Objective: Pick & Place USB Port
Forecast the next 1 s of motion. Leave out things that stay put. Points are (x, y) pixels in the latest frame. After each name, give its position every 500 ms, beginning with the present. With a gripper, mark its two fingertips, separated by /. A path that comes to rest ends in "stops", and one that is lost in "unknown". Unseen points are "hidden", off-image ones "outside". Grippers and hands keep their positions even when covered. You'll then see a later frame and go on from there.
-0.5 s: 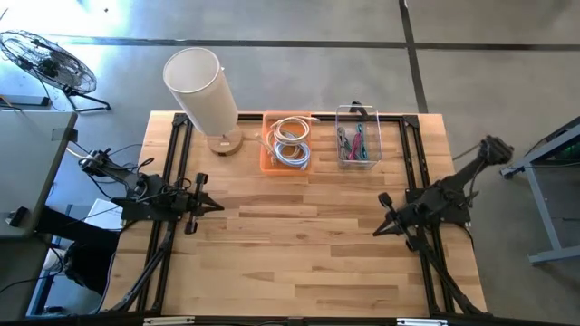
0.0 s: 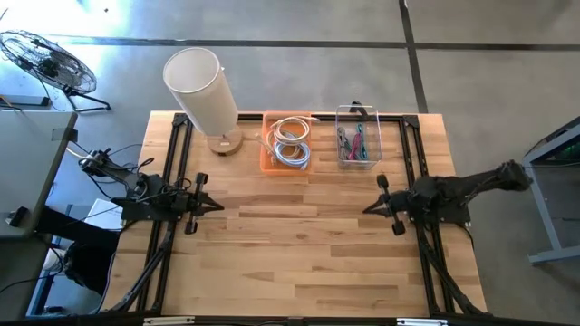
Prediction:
robot's right gripper: (362, 213)/(362, 213) (361, 195)/(361, 195) (363, 181)/(363, 181)

